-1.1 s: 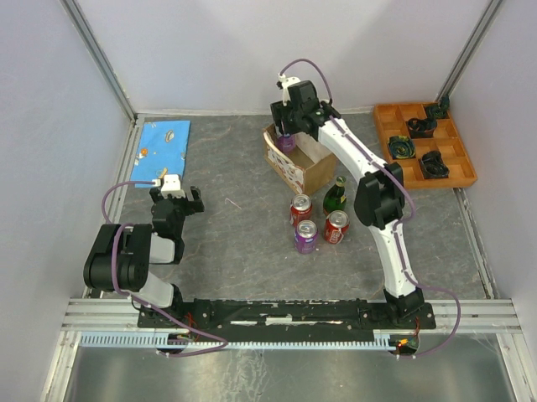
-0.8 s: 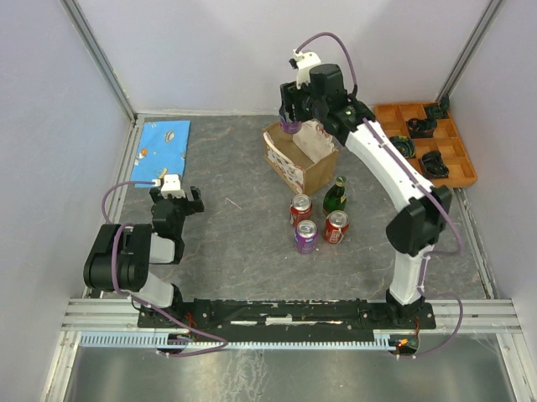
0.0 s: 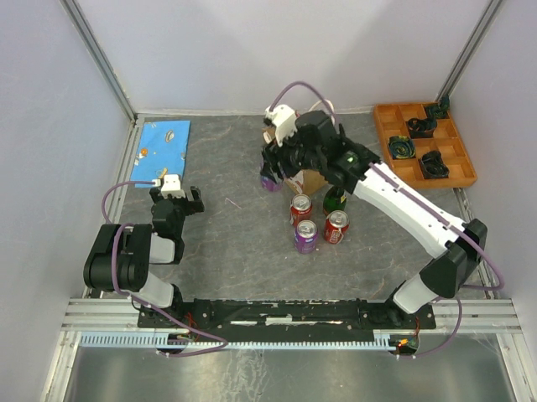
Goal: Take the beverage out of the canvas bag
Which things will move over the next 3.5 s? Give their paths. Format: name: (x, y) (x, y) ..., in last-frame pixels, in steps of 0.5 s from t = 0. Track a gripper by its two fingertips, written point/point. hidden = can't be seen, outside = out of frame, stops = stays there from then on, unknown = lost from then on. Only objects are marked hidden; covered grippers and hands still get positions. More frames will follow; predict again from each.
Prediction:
purple soda can: (271, 176) (272, 211) (272, 223) stops
robot's right gripper: (262, 172)/(276, 158) (259, 210)/(271, 196) (259, 222)/(270, 209) (261, 225)/(273, 212) (261, 229)/(278, 210) (256, 184)/(277, 163) (367, 128)/(398, 127) (420, 153)/(450, 164)

